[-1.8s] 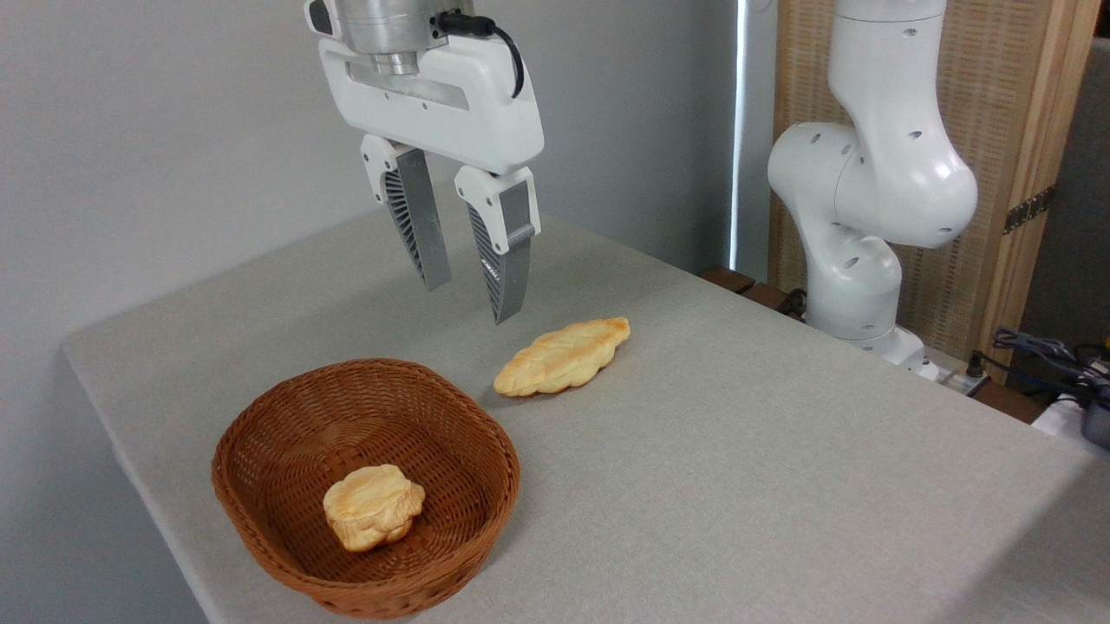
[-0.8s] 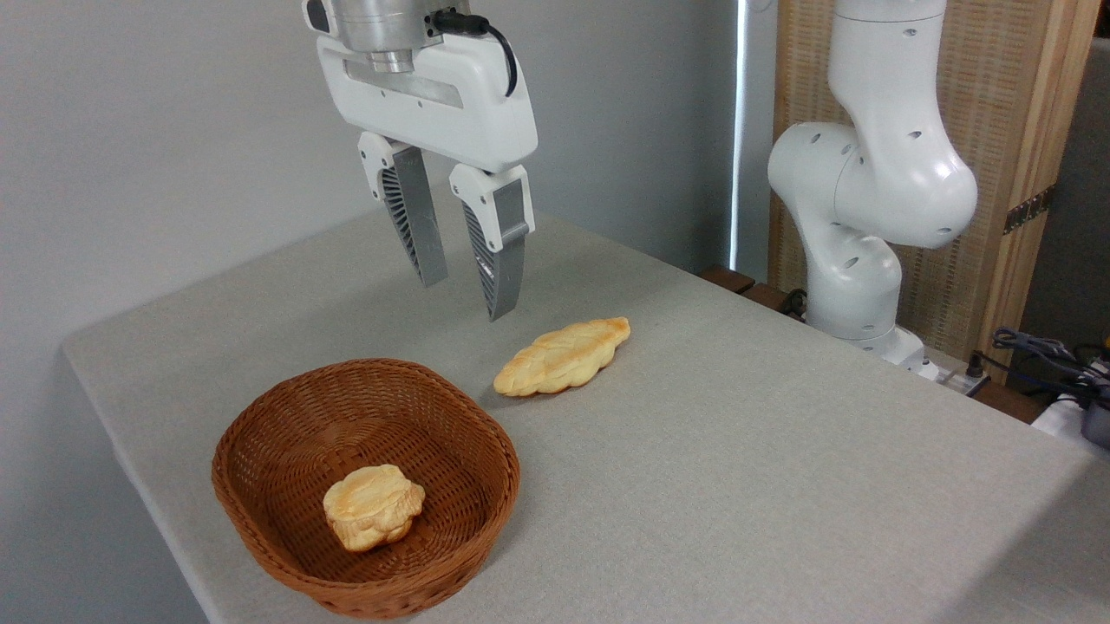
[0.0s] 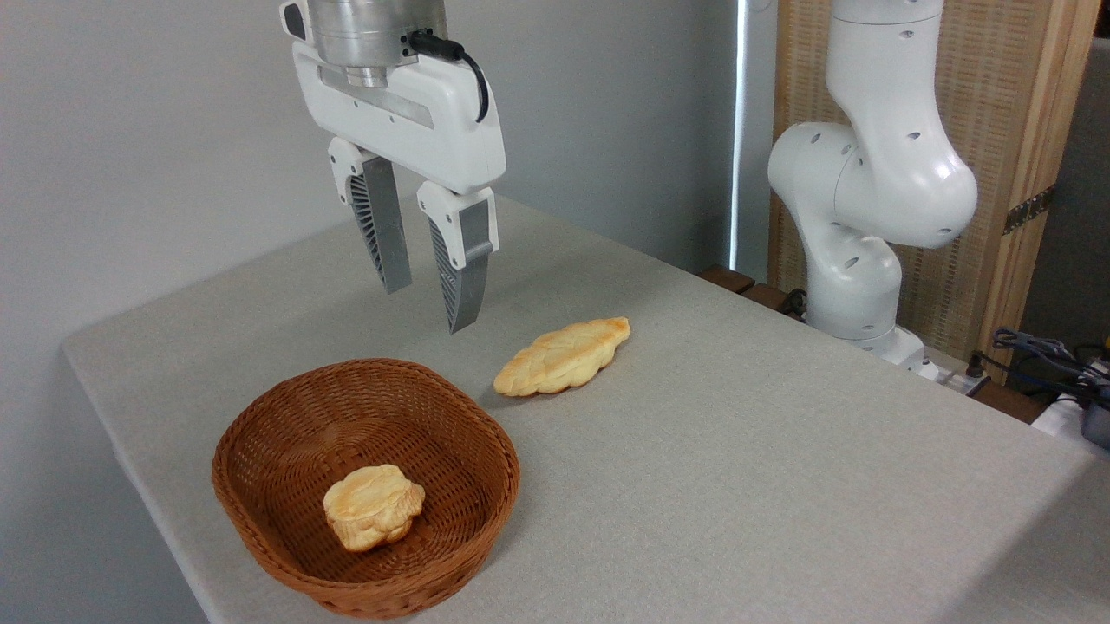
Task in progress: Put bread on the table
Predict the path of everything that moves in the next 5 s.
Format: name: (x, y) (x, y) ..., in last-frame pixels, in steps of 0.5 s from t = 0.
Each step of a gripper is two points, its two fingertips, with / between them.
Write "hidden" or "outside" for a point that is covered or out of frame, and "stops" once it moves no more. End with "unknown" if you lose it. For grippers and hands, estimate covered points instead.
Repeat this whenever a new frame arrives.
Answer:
robot gripper: (394, 291)/(456, 331) (387, 298)/(447, 340) (381, 342)/(441, 387) (375, 386)/(434, 434) (366, 425)/(420, 476) (355, 447)/(404, 500) (347, 460)/(394, 514) (348, 468)/(393, 522) (340, 478)/(387, 533) (339, 480)/(381, 532) (340, 480)/(375, 528)

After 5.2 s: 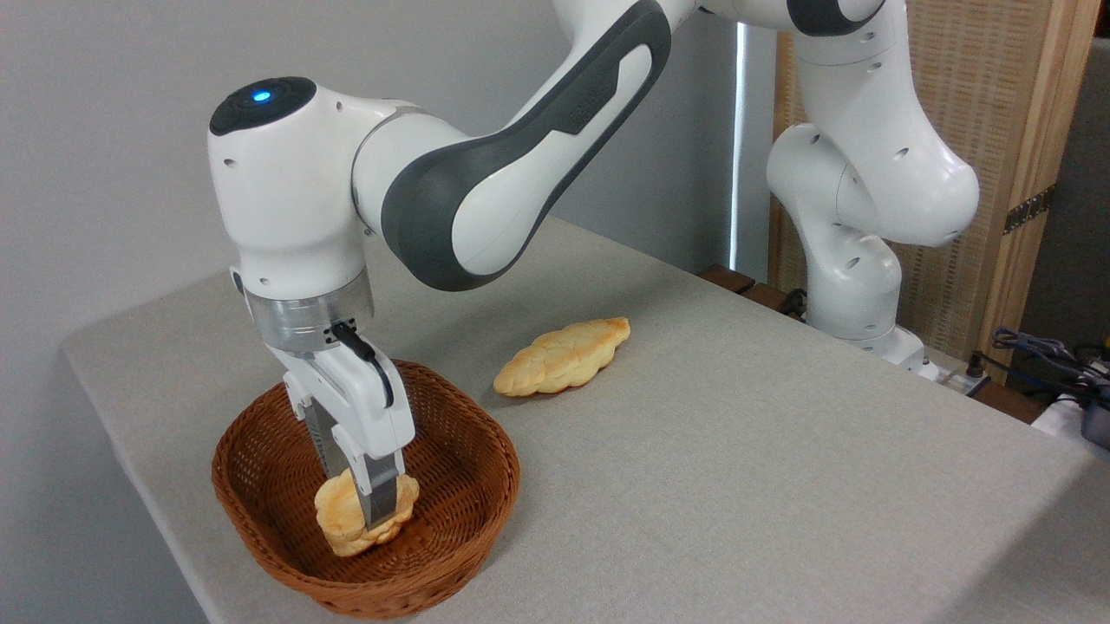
round bread roll: (366, 510) (382, 472) (398, 434) (428, 386) (504, 313) (532, 320) (539, 379) (537, 396) stops
robot gripper: (340, 480)/(373, 527) (355, 439)/(388, 486) (370, 397)/(404, 445) (400, 348)/(434, 395) (478, 281)/(510, 322) (504, 277)/(538, 319) (508, 276)/(548, 319) (464, 304)/(507, 350) (403, 322)/(456, 367) (400, 327)/(457, 371) (409, 322)/(467, 364)

